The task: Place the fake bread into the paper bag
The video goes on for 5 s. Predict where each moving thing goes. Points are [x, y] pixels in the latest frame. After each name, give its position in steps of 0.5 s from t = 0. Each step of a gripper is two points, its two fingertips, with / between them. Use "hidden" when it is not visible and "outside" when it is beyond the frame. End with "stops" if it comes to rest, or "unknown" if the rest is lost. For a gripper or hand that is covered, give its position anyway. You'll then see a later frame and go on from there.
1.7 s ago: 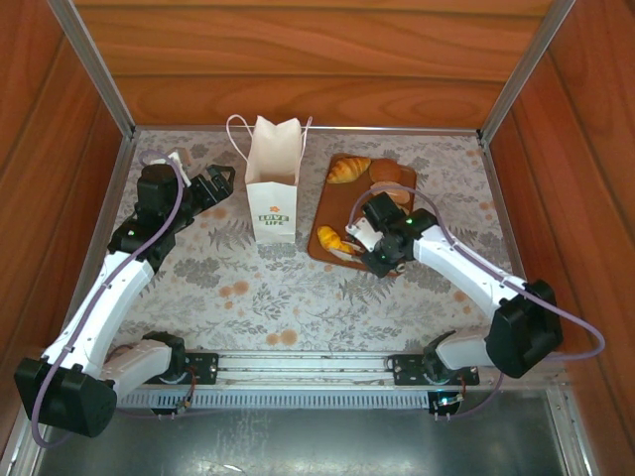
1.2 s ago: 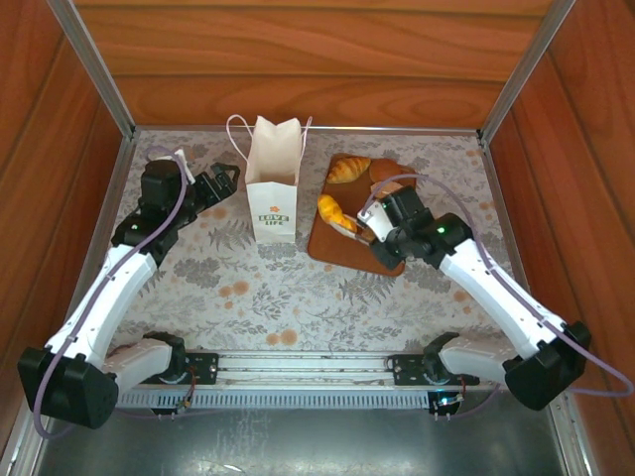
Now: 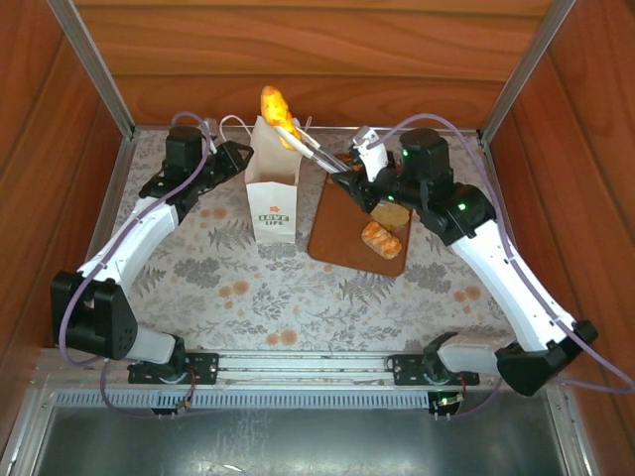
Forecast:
yellow twisted bread: [279, 116] [276, 136] [273, 152] hidden hidden hidden hidden hidden hidden hidden hidden
white-tipped metal tongs: [321, 160] [318, 172] [316, 183] [318, 185] [319, 187] [324, 181] [351, 172] [389, 221] [391, 245] [391, 252] [391, 250]
robot's left gripper: [241, 156]/[252, 149] [244, 155]/[249, 152] [244, 155]/[249, 152] [244, 155]/[249, 152] [244, 155]/[249, 152] [244, 155]/[249, 152] [231, 153]/[245, 145] [212, 174]/[235, 161] [207, 187]/[231, 174] stops
robot's right gripper: [332, 177]/[340, 169] [322, 185]/[330, 178] [324, 198]/[331, 191] [324, 204]/[335, 193] [325, 202]/[337, 190] [325, 197]/[337, 185] [355, 185]/[371, 175] [391, 237]/[408, 233] [392, 257]/[411, 250] [397, 262]/[414, 251] [399, 260]/[415, 248]

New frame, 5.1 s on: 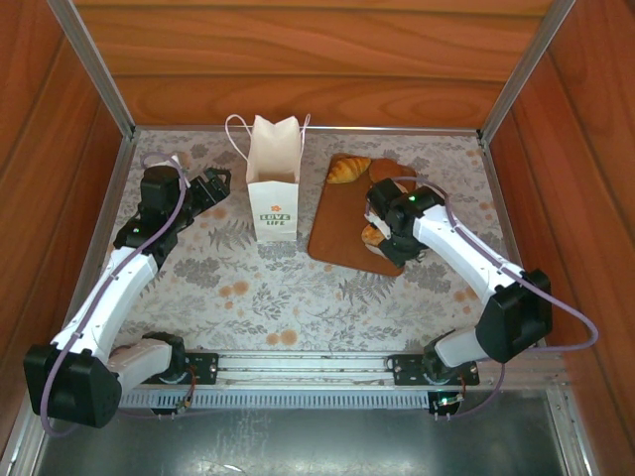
orange sugared pastry: [381, 240] [380, 241] [378, 235] [366, 201] [352, 159] [334, 120] [295, 91] [274, 97] [276, 127] [279, 141] [280, 144]
white-tipped metal tongs: [391, 250] [391, 251] [389, 244] [383, 217] [376, 183] [361, 149] [325, 115] [305, 119] [305, 145] [307, 156] [308, 157]
robot's left gripper: [203, 188]/[228, 173] [202, 188]/[227, 173] [202, 188]/[227, 173] [204, 183]/[227, 168] [209, 158]/[231, 145] [209, 152]/[233, 140] [218, 156]/[239, 146] [232, 158]/[246, 148] [238, 155]/[244, 152] stops
robot's right gripper: [398, 259]/[413, 246] [399, 259]/[411, 249] [399, 255]/[410, 247] [394, 242]/[404, 235] [387, 205]/[398, 199] [371, 167]/[381, 160] [337, 134]/[347, 127] [310, 139]/[318, 132] [313, 165]/[321, 158] [320, 169]/[327, 161] [318, 174]/[329, 160]

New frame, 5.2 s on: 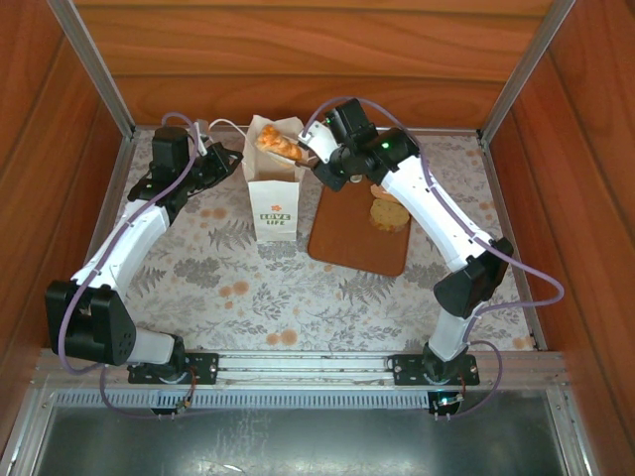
orange sugared pastry: [281, 145] [276, 171] [272, 176] stops
white-tipped metal tongs: [308, 157] [308, 155] [313, 132] [338, 152] [370, 182] [401, 213] [404, 222] stops
robot's left gripper: [240, 155]/[241, 154] [240, 156]/[241, 156] [237, 160]/[245, 154] [219, 170]/[235, 160] [212, 188]/[229, 177] [212, 191]/[233, 178] [216, 192]/[237, 180] [219, 190]/[241, 177] stops
robot's right gripper: [317, 174]/[329, 160] [317, 171]/[330, 156] [316, 158]/[330, 145] [358, 151]/[375, 139] [410, 201]/[427, 189] [412, 227]/[428, 212] [414, 239]/[432, 225] [415, 240]/[434, 228] [414, 237]/[434, 227] [413, 235]/[432, 225] [409, 235]/[428, 226]

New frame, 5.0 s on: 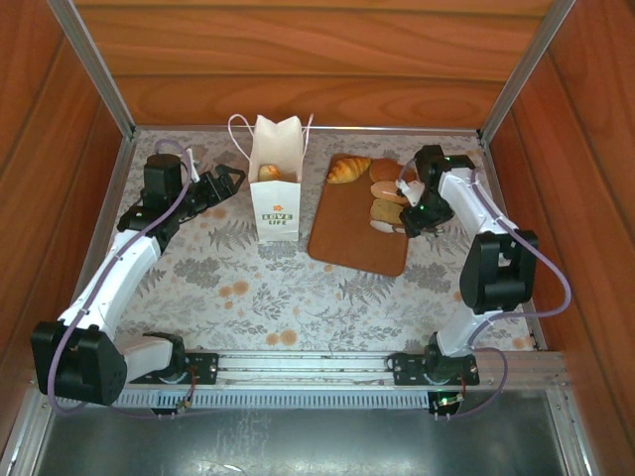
speckled bread slice: [389, 213] [386, 209] [383, 205] [371, 173] [341, 128] [280, 113] [270, 141] [282, 151] [278, 170] stops
white-tipped metal tongs: [401, 219] [401, 216] [401, 213] [392, 193] [367, 161] [314, 146] [299, 166] [307, 171] [306, 171] [309, 162] [340, 157]
robot's left gripper: [220, 186]/[243, 174] [219, 186]/[242, 174] [218, 187]/[241, 174] [225, 177]/[244, 166] [243, 163]/[255, 153] [248, 156]/[252, 152] [243, 155]/[247, 152] [240, 156]/[244, 152] [240, 156]/[244, 153] [239, 160]/[246, 154] [229, 164]/[244, 151]
robot's right gripper: [409, 235]/[428, 226] [409, 235]/[424, 228] [408, 236]/[424, 230] [396, 222]/[412, 215] [378, 174]/[395, 166] [316, 165]/[331, 153] [307, 185]/[322, 174] [318, 191]/[337, 176] [316, 191]/[338, 174] [312, 184]/[333, 168] [328, 170]/[352, 154]

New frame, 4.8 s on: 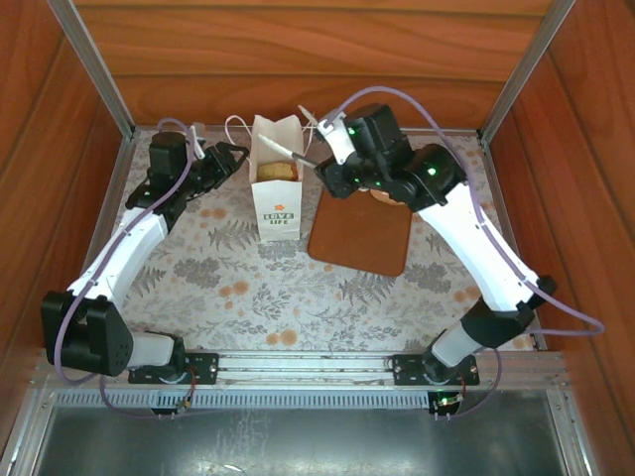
oval sugared bun: [390, 193] [390, 193] [390, 193] [390, 193] [390, 193] [390, 193] [389, 193] [382, 184] [366, 150] [345, 122] [307, 125]
white-tipped metal tongs: [314, 152] [380, 164] [409, 194] [409, 205] [406, 206] [404, 204] [404, 203] [401, 197] [391, 177] [376, 162] [344, 163]
robot's left gripper: [234, 161]/[247, 150] [219, 175]/[239, 159] [207, 186]/[229, 170] [207, 186]/[229, 169] [203, 184]/[226, 169] [203, 182]/[227, 167] [202, 180]/[226, 165] [201, 178]/[225, 164] [212, 166]/[230, 154] [243, 166]/[256, 158] [247, 164]/[254, 160]
robot's right gripper: [318, 172]/[341, 155] [367, 175]/[392, 163] [410, 212]/[435, 203] [416, 228]/[436, 214] [415, 224]/[433, 209] [414, 219]/[433, 205] [412, 220]/[426, 210] [414, 215]/[425, 207] [410, 203]/[422, 197] [384, 180]/[396, 174] [361, 181]/[373, 174]

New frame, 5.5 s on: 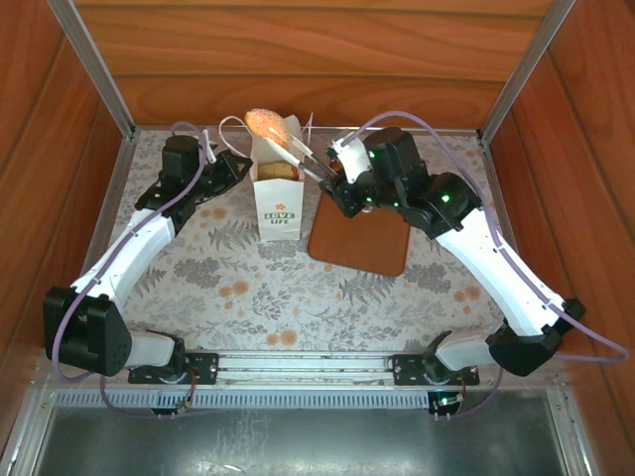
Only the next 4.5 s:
oval sugared bun: [268, 127] [271, 141] [274, 156] [277, 170] [280, 180] stops
white-tipped metal tongs: [312, 165] [315, 171] [319, 177] [322, 181] [322, 174] [333, 157] [382, 164] [411, 178] [408, 184] [404, 191]
robot's left gripper: [251, 162]/[252, 161] [251, 161]/[252, 161] [249, 162]/[250, 161] [248, 162]/[249, 162] [244, 165]/[250, 161] [229, 164]/[244, 158] [202, 168]/[220, 160] [199, 174]/[222, 163] [195, 175]/[221, 160] [199, 180]/[224, 163]
robot's right gripper: [323, 186]/[334, 178] [327, 194]/[338, 187] [331, 199]/[347, 187] [330, 198]/[348, 185] [329, 190]/[347, 178] [340, 181]/[359, 170] [388, 183]/[408, 176] [407, 204]/[426, 198] [405, 203]/[422, 202] [399, 207]/[416, 208]

